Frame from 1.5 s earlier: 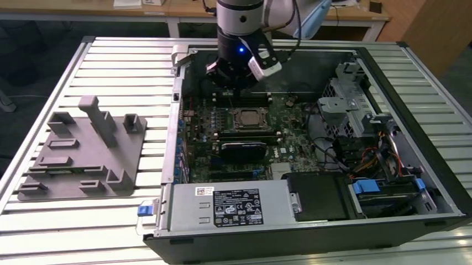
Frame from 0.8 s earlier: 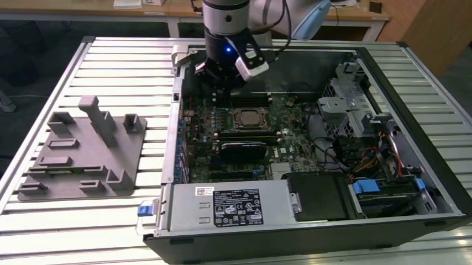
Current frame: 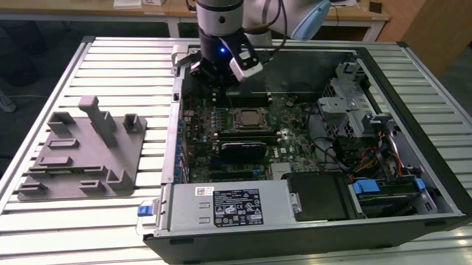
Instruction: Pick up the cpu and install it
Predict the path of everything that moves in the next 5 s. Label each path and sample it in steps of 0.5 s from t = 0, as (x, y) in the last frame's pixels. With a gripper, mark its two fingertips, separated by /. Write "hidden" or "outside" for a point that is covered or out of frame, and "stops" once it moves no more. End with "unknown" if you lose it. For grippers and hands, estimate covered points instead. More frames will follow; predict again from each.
metal CPU socket lever: (231, 103) (231, 103) (231, 103) (231, 103) (231, 103) (232, 103) (232, 103) (233, 102) (239, 103) (246, 103) (246, 103)
gripper: (222, 98)/(222, 98) (221, 93)/(221, 93) (220, 89)/(220, 89) (220, 90)/(220, 90) (221, 91)/(220, 91) (222, 92)/(221, 92) (224, 93)/(224, 93) (228, 93)/(228, 93) (233, 93)/(232, 93) (238, 93)/(238, 93) (243, 93)/(243, 93)

